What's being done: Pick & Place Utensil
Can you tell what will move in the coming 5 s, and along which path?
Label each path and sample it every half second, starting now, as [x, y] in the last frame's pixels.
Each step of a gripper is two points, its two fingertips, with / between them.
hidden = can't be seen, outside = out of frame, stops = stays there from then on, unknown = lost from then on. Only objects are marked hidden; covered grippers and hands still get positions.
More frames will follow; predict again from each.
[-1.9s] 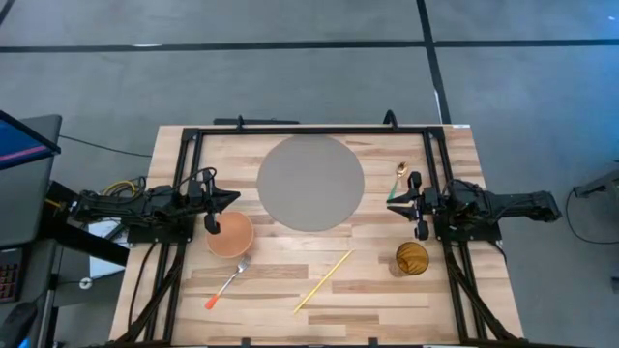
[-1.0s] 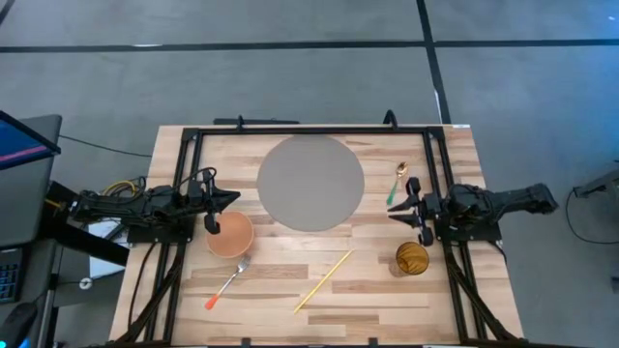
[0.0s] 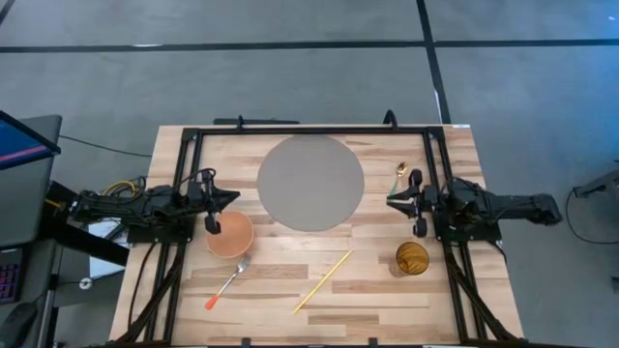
peach bowl: [230, 235] [230, 235] [230, 235] [230, 235] [231, 235] [232, 236] [233, 237] [237, 237] [242, 235] [275, 211] [305, 193]
robot's left gripper: [240, 193]/[240, 194] [238, 193]/[238, 194] [248, 185]/[249, 191] [247, 199]/[249, 208] [230, 210]/[233, 218] [226, 212]/[230, 219] [230, 211]/[234, 219] [229, 212]/[233, 219] [234, 220]/[235, 221] [272, 184]/[272, 184] [300, 169]/[300, 170]
robot's right gripper: [387, 202]/[387, 198] [387, 202]/[387, 197] [387, 199]/[387, 195] [388, 197]/[388, 193] [388, 198]/[388, 193] [388, 197]/[388, 193] [388, 197]/[388, 193] [387, 195]/[387, 189] [394, 185]/[396, 171] [406, 162]/[410, 151] [407, 160]/[411, 149]

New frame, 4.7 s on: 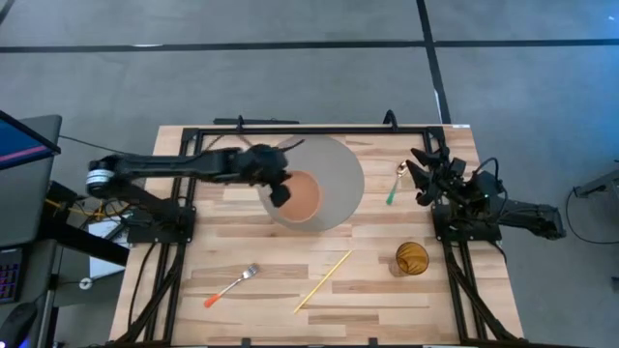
peach bowl: [295, 196] [312, 190] stops
robot's left gripper: [291, 175]/[291, 175] [303, 178]/[303, 178] [301, 178]/[302, 179] [300, 171]/[301, 173] [299, 172]/[299, 173] [273, 181]/[273, 182] [267, 182]/[268, 183] stops
robot's right gripper: [407, 160]/[411, 149] [407, 161]/[411, 150] [404, 162]/[409, 151] [404, 162]/[408, 152] [397, 174]/[400, 162] [378, 171]/[384, 162] [382, 176]/[392, 173] [393, 187]/[402, 186] [394, 186]/[402, 186] [388, 183]/[396, 183] [389, 182]/[397, 183]

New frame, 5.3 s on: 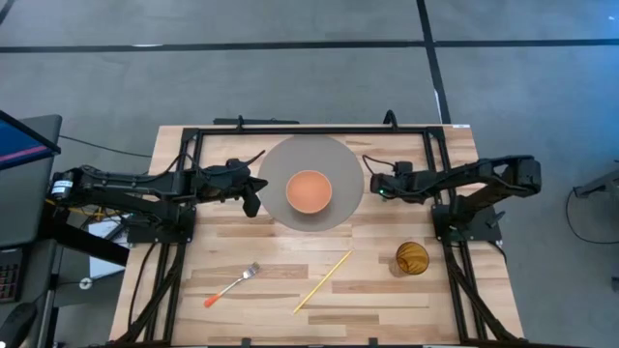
green-handled spoon: [395, 182] [393, 182] [374, 174] [339, 176] [325, 193] [320, 193] stops
robot's left gripper: [267, 182]/[267, 183] [267, 182]/[267, 183] [267, 182]/[267, 183] [267, 182]/[267, 183] [267, 182]/[268, 182] [267, 182]/[268, 183] [267, 182]/[267, 183] [267, 182]/[267, 183] [267, 183]/[268, 183] [282, 163]/[282, 163] [289, 201]/[289, 201]
robot's right gripper: [389, 181]/[397, 182] [390, 186]/[391, 186] [374, 176]/[375, 176] [334, 177]/[334, 176] [326, 198]/[326, 198] [319, 194]/[319, 194] [318, 197]/[319, 193] [319, 184]/[319, 178] [345, 181]/[345, 175] [345, 171]/[346, 164] [344, 169]/[345, 162]

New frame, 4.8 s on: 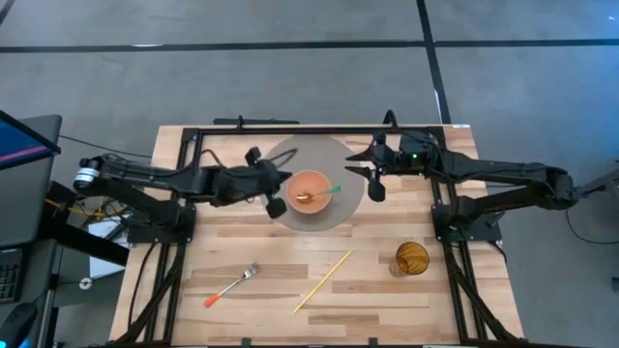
orange-handled fork: [232, 285] [232, 285] [232, 286] [233, 287] [252, 270] [283, 218] [291, 206] [294, 206] [299, 208] [311, 205] [311, 204]
robot's left gripper: [291, 174]/[291, 174] [263, 237]/[264, 238] [231, 275]/[236, 280] [232, 287]/[236, 292] [247, 277]/[247, 277] [286, 219]/[286, 219] [294, 203]/[294, 203] [293, 204]/[294, 204] [298, 215]/[299, 215] [303, 207]/[306, 205] [310, 188]/[311, 187]
robot's right gripper: [345, 168]/[345, 161] [341, 172]/[341, 165] [336, 173]/[337, 166] [335, 170]/[335, 163] [333, 165]/[334, 158] [333, 166]/[334, 159] [337, 173]/[337, 166] [327, 182]/[327, 175] [330, 175]/[330, 167] stops

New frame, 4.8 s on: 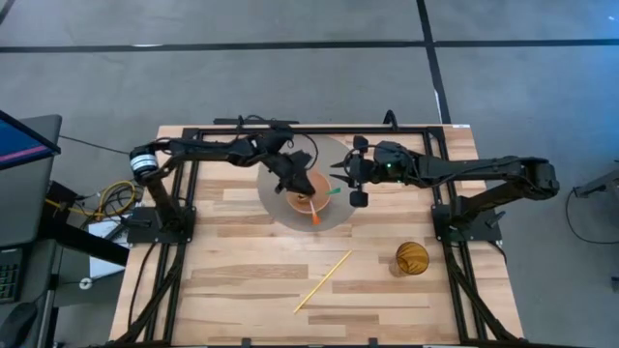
amber cup: [412, 258] [412, 258] [412, 258] [412, 258] [412, 258] hidden hidden hidden [351, 151] [347, 158] [345, 159]
robot's left gripper: [312, 197]/[314, 195] [300, 191]/[299, 194] [287, 189]/[286, 194] [285, 176]/[285, 180] [281, 160]/[282, 164] stops
robot's right gripper: [330, 175]/[330, 168] [337, 180]/[337, 173] [357, 216]/[356, 209] [388, 247]/[390, 242] [398, 272]/[403, 268] [401, 274]/[405, 269] [403, 250]/[403, 249] [371, 182]/[371, 181] [355, 157]/[355, 157] [350, 164]/[350, 163] [350, 167]/[349, 164]

